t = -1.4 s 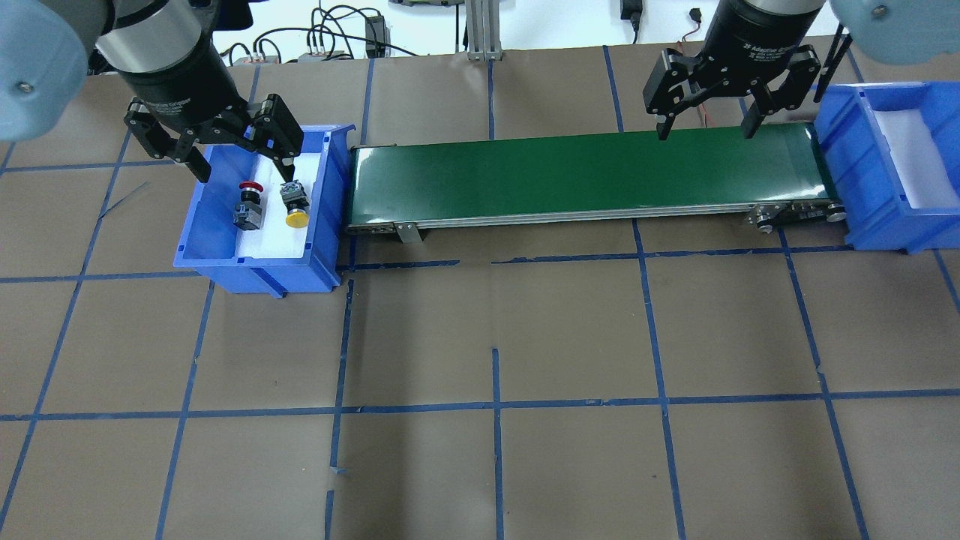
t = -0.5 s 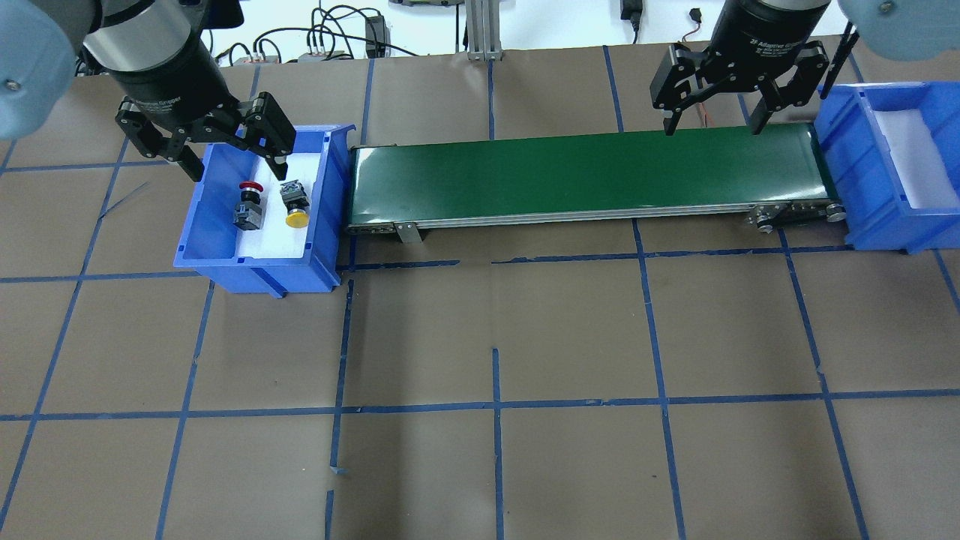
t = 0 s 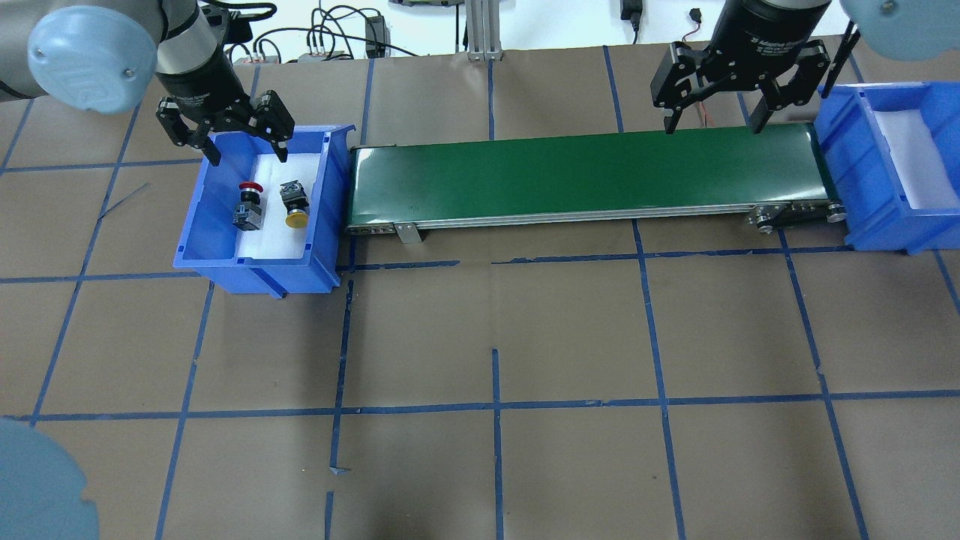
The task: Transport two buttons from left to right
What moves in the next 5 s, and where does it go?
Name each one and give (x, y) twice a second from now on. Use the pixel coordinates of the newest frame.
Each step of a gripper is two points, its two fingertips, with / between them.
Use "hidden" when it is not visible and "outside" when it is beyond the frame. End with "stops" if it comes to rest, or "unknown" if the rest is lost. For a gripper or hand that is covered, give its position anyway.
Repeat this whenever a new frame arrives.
yellow push button: (295, 204) (295, 204) (295, 204) (292, 197) (278, 171) (302, 155) (387, 166) (412, 182) (418, 182) (426, 181) (433, 181)
robot's left gripper: (220, 161)/(282, 157) (242, 169)/(293, 164) (268, 191)/(301, 187) (281, 203)/(310, 199) (278, 182)/(300, 179) (285, 134)/(312, 132) (386, 159)/(410, 158) (404, 175)/(427, 175) (400, 168)/(431, 167) (350, 142)/(405, 140) (257, 151)/(312, 154)
robot's right gripper: (672, 128)/(751, 127) (671, 126)/(750, 127) (671, 126)/(750, 126) (671, 126)/(750, 126) (671, 125)/(750, 128) (685, 125)/(765, 129) (689, 130)/(770, 134) (679, 142)/(761, 149) (668, 154)/(749, 161) stops

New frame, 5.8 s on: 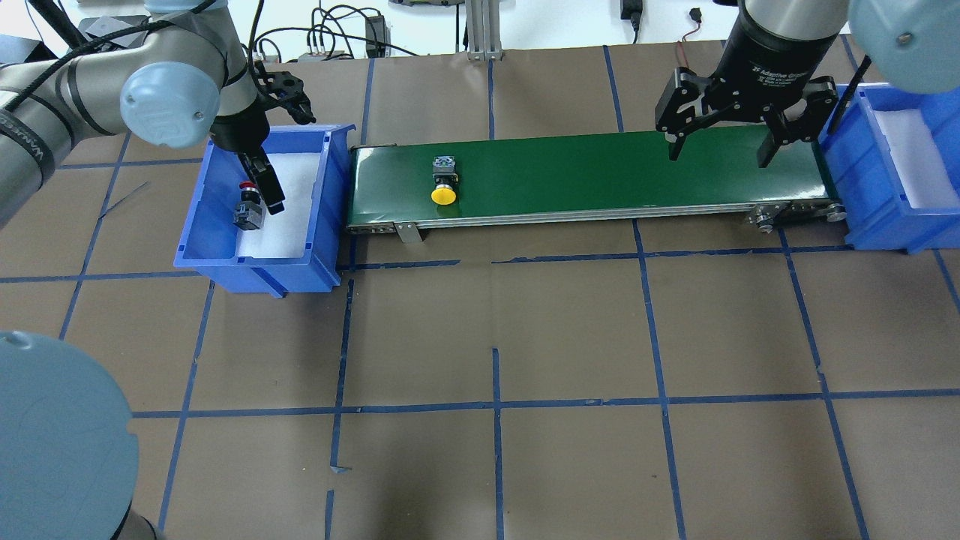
yellow push button: (444, 180) (452, 180) (459, 179) (466, 179) (473, 179) (479, 178) (486, 178) (493, 177) (500, 177) (507, 177) (514, 177)
red push button: (249, 206) (249, 206) (249, 206) (249, 206) (245, 203) (251, 189) (303, 172) (355, 155) (376, 160) (393, 168) (409, 175)
robot's left gripper: (255, 175)/(276, 211) (255, 177)/(246, 217) (261, 180)/(241, 217) (261, 185)/(242, 221) (250, 189)/(235, 221) (257, 170)/(243, 204) (272, 141)/(255, 179) (358, 133)/(341, 171) (410, 144)/(396, 180) (413, 151)/(399, 187) (405, 143)/(392, 185)

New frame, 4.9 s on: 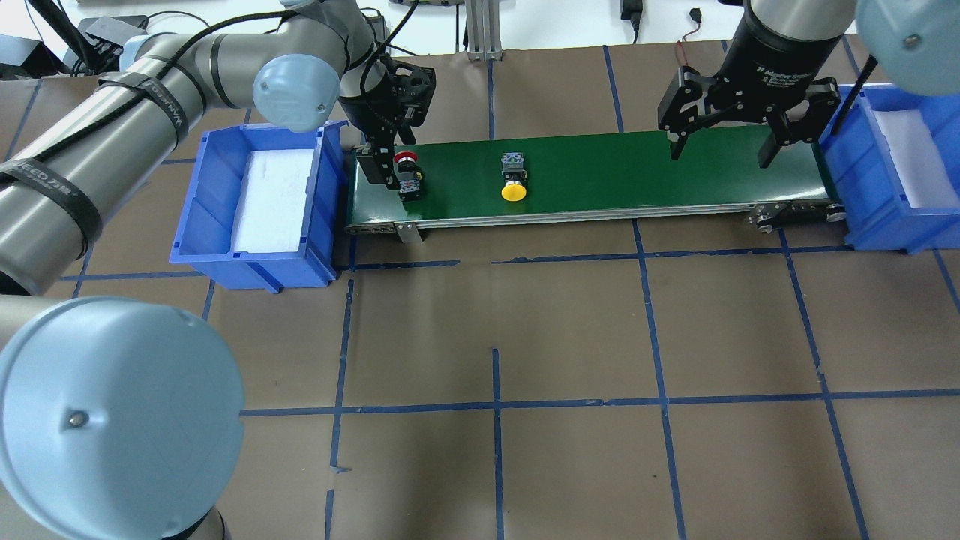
yellow push button: (513, 177) (520, 176) (527, 175) (534, 175) (541, 175) (548, 175) (555, 174) (562, 174) (569, 174) (577, 172) (584, 172)
red push button: (408, 175) (414, 175) (421, 175) (427, 175) (434, 174) (442, 174) (449, 174) (456, 173) (462, 172) (469, 172) (476, 172)
robot's left gripper: (408, 145)/(394, 186) (345, 129)/(345, 177) (237, 148)/(271, 195) (211, 167)/(279, 183) (206, 187)/(281, 189) stops

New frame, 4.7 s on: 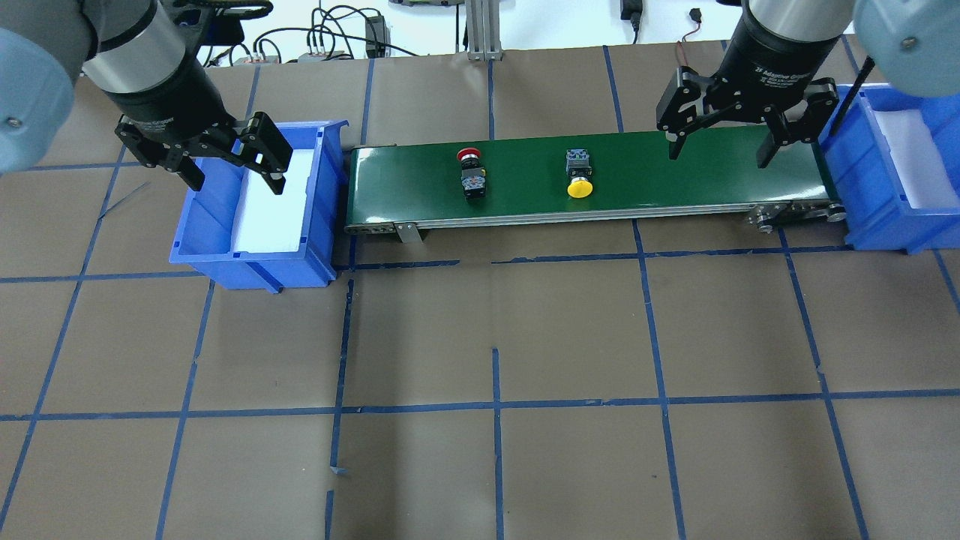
yellow push button: (579, 172) (587, 172) (593, 172) (601, 171) (609, 171) (617, 171) (625, 171) (633, 170) (640, 170) (648, 169) (656, 168)
red push button: (471, 172) (479, 171) (486, 171) (494, 171) (501, 170) (509, 170) (517, 170) (525, 170) (532, 169) (540, 168) (548, 168)
robot's right gripper: (676, 154)/(757, 161) (676, 154)/(757, 161) (678, 154)/(760, 161) (678, 156)/(759, 163) (680, 155)/(761, 162) (680, 155)/(761, 161) (688, 153)/(768, 158) (718, 149)/(786, 153) (670, 155)/(726, 156) (645, 141)/(699, 142) (636, 155)/(686, 156)

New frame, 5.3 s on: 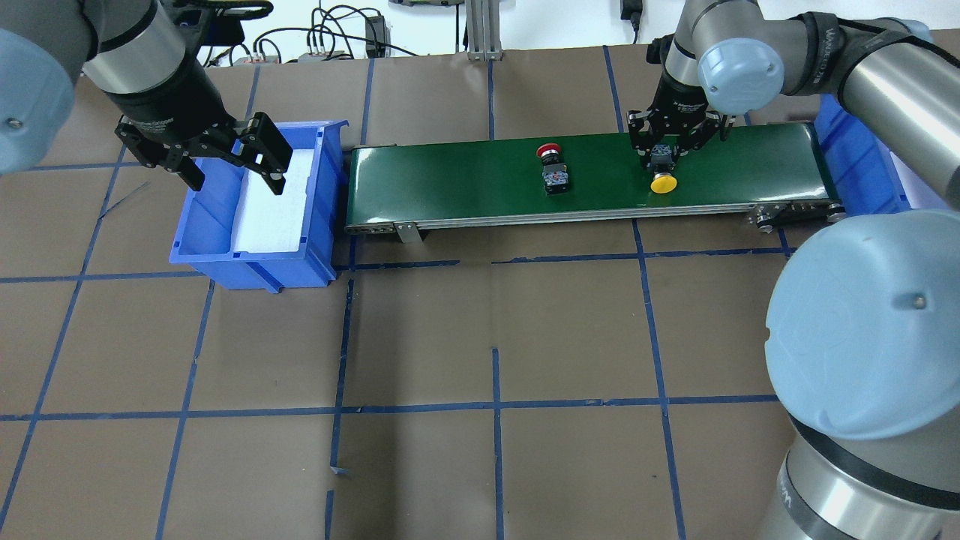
yellow push button: (662, 168) (730, 130) hidden hidden (947, 158) (906, 170) (906, 170) (906, 170) (906, 170) (906, 170) hidden
red push button: (554, 168) (561, 167) (569, 166) (576, 166) (583, 166) (591, 165) (599, 165) (607, 164) (615, 164) (622, 164) (631, 164)
robot's right gripper: (646, 161)/(676, 162) (685, 129)/(710, 130) (887, 99)/(916, 101) (955, 135)/outside (935, 140)/outside (886, 106)/(945, 105) (758, 92)/(818, 85) (671, 130)/(728, 126) (637, 146)/(692, 143) (621, 163)/(674, 160) (620, 177)/(670, 173)

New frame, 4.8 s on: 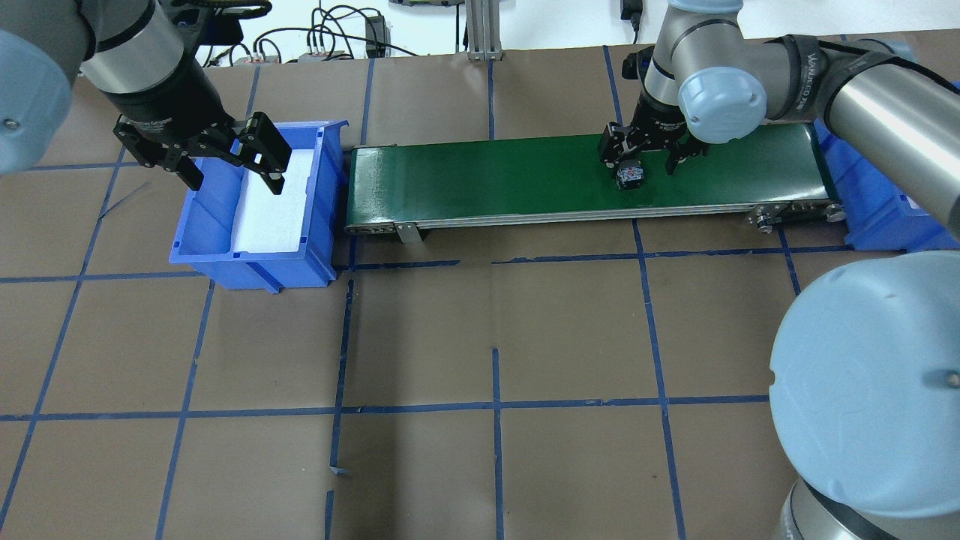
red push button: (627, 164) (640, 159) (675, 134) (826, 101) (950, 113) (945, 134) (940, 156) (938, 168) stops
robot's left gripper: (204, 185)/(278, 188) (204, 185)/(278, 188) (204, 185)/(278, 188) (204, 185)/(278, 188) (205, 185)/(279, 188) (205, 185)/(278, 188) (204, 186)/(278, 189) (204, 187)/(278, 189) (212, 179)/(286, 180) (222, 178)/(297, 178) (219, 180)/(295, 179)
robot's right gripper: (617, 173)/(670, 170) (629, 176)/(666, 173) (660, 146)/(684, 144) (824, 110)/(853, 108) (955, 129)/outside (946, 153)/outside (952, 162)/outside (910, 120)/outside (751, 91)/(827, 93) (672, 128)/(753, 129) (667, 144)/(747, 146)

